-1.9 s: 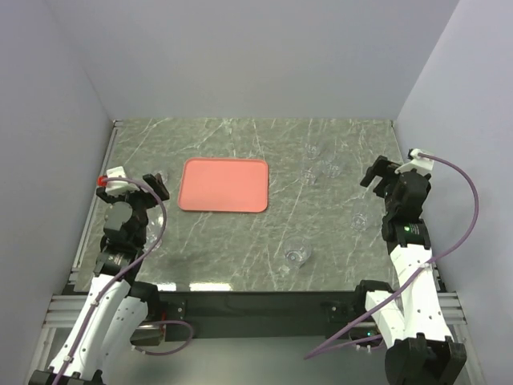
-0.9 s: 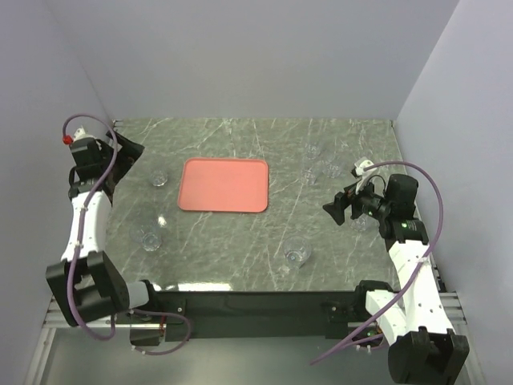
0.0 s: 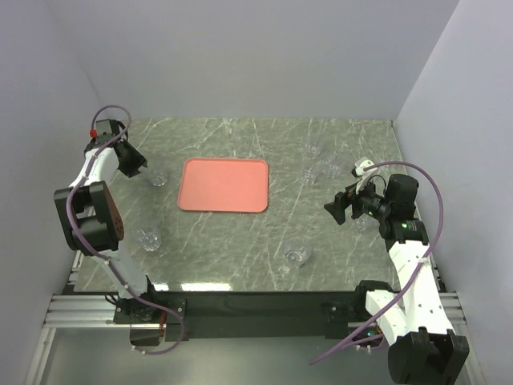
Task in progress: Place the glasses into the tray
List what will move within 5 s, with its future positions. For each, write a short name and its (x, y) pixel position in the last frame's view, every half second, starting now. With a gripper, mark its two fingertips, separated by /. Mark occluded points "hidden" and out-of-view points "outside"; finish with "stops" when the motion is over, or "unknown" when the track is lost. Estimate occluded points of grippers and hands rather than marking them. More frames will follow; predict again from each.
clear glass: (157, 172) (159, 171) (168, 160) (185, 161) (195, 163) stops
robot's left gripper: (140, 172)/(145, 166) (145, 171)/(145, 171) (154, 159)/(154, 159) (175, 160)/(175, 160) (182, 159)/(182, 159) (180, 158)/(186, 156) (166, 154)/(184, 147) (138, 179)/(165, 170) (130, 182)/(158, 172) stops
robot's right gripper: (325, 204)/(345, 189) (326, 204)/(346, 189) (326, 204)/(346, 188) (326, 204)/(347, 188) (327, 204)/(347, 188) (327, 204)/(347, 188) (325, 207)/(344, 189) (308, 236)/(315, 213) (302, 250)/(306, 228) (300, 246)/(305, 229) (300, 238)/(300, 238)

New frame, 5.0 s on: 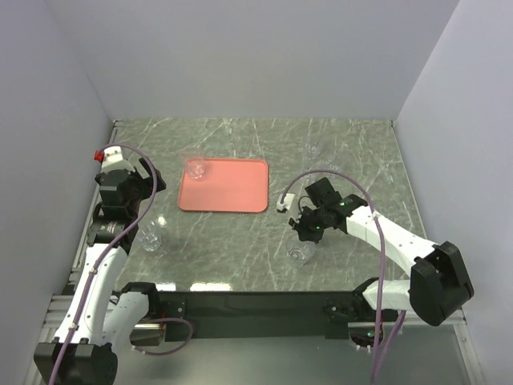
clear glass: (300, 249) (284, 218) (244, 175) (226, 163) (221, 160) stops
robot's left gripper: (130, 182)/(158, 171) (129, 181)/(157, 171) (129, 181)/(157, 171) (130, 181)/(157, 171) (130, 181)/(158, 171) (130, 181)/(158, 171) (130, 181)/(158, 171) (134, 181)/(161, 171) (148, 196)/(170, 179) (143, 219)/(159, 200) (146, 224)/(156, 211)
robot's right gripper: (300, 238)/(300, 238) (285, 203)/(285, 203) (250, 166)/(250, 166) (228, 150)/(228, 150) (228, 153)/(228, 153) (226, 155)/(228, 155) (223, 154)/(228, 153) (230, 139)/(239, 135) (271, 184)/(279, 172) (300, 200)/(308, 189) (307, 198)/(316, 187)

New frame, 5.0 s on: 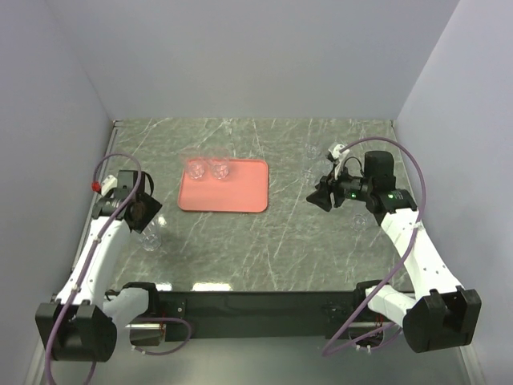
clear glass: (148, 236) (148, 236) (147, 233) (169, 208) (200, 197) (228, 185) (240, 173) (244, 166) stops
robot's left gripper: (146, 223)/(156, 210) (151, 227)/(155, 222) (151, 222)/(152, 221) (173, 197)/(174, 197) (206, 190)/(207, 189) (237, 182)/(238, 182) (250, 173)/(250, 174) (251, 163)/(256, 165) (244, 158)/(258, 163) (190, 155)/(215, 159) (141, 184)/(172, 181)
robot's right gripper: (307, 198)/(315, 187) (309, 197)/(318, 187) (311, 196)/(320, 186) (312, 196)/(321, 186) (313, 197)/(321, 187) (313, 197)/(322, 187) (313, 197)/(322, 187) (313, 196)/(322, 186) (316, 195)/(326, 185) (329, 195)/(341, 187) (357, 203)/(372, 198)

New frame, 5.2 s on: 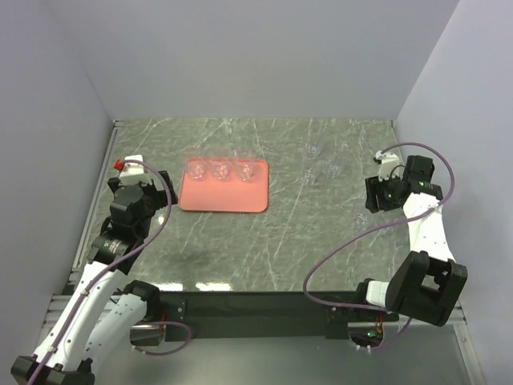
clear glass: (362, 217) (362, 217) (362, 217) (354, 220) (326, 219) (292, 203) (266, 185) (236, 186) (201, 189) (194, 195) (194, 194)
robot's left gripper: (139, 185)/(170, 181) (138, 185)/(169, 180) (138, 185)/(169, 180) (137, 183)/(168, 178) (138, 184)/(169, 179) (139, 185)/(170, 180) (140, 185)/(171, 180) (135, 184)/(165, 178) (121, 186)/(152, 175) stops
robot's right gripper: (367, 206)/(382, 202) (373, 209)/(385, 207) (375, 211)/(375, 211) (366, 209)/(366, 209) (330, 206)/(330, 206) (294, 190)/(294, 190) (271, 174)/(271, 174) (237, 175)/(237, 175) (206, 180)/(206, 180) (197, 184)/(197, 184) (195, 186)/(201, 180)

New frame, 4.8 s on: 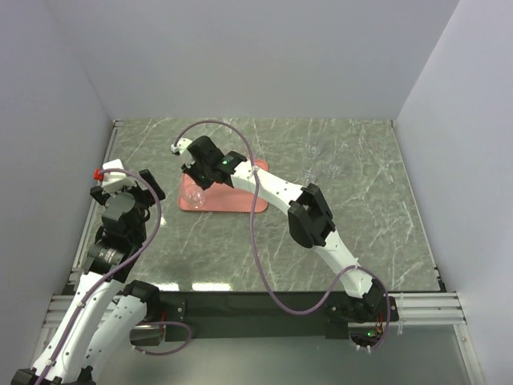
clear glass: (310, 171) (310, 171) hidden (310, 171) (310, 171) (310, 171) (310, 171) (310, 171) (310, 171) (309, 172) (300, 182)
robot's left gripper: (121, 187)/(152, 176) (121, 187)/(152, 176) (124, 185)/(156, 176) (144, 182)/(174, 178) (184, 183)/(208, 184) (227, 183)/(247, 184) (269, 170)/(290, 165) (281, 175)/(302, 167) (290, 171)/(304, 165) (295, 170)/(298, 169) (290, 177)/(290, 177)
robot's right gripper: (197, 185)/(200, 182) (194, 186)/(203, 175) (214, 181)/(222, 166) (266, 179)/(275, 163) (322, 189)/(337, 177) (337, 195)/(353, 187) (342, 192)/(358, 185) stops

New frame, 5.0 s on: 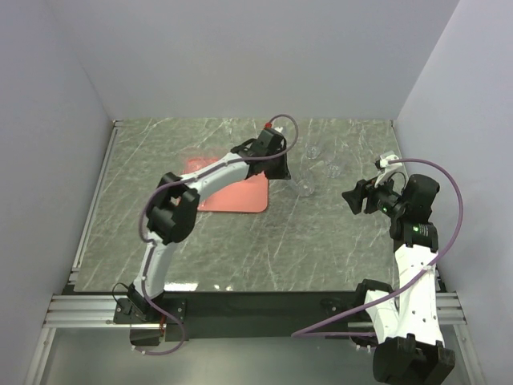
clear glass: (300, 183) (278, 188) (249, 193) (230, 190) (224, 190) stops
robot's left gripper: (290, 177)/(290, 177) (275, 181)/(275, 181) (237, 189)/(237, 189) (215, 185)/(215, 185) (211, 187)/(213, 188) (206, 182)/(219, 183) (174, 169)/(204, 171) (148, 179)/(180, 177) stops
robot's right gripper: (343, 193)/(360, 185) (343, 194)/(359, 187) (343, 194)/(360, 187) (343, 194)/(360, 187) (343, 194)/(360, 187) (343, 194)/(360, 187) (342, 195)/(358, 190) (350, 175)/(364, 173) (353, 154)/(364, 155) (344, 153)/(353, 154) (343, 158)/(346, 158)

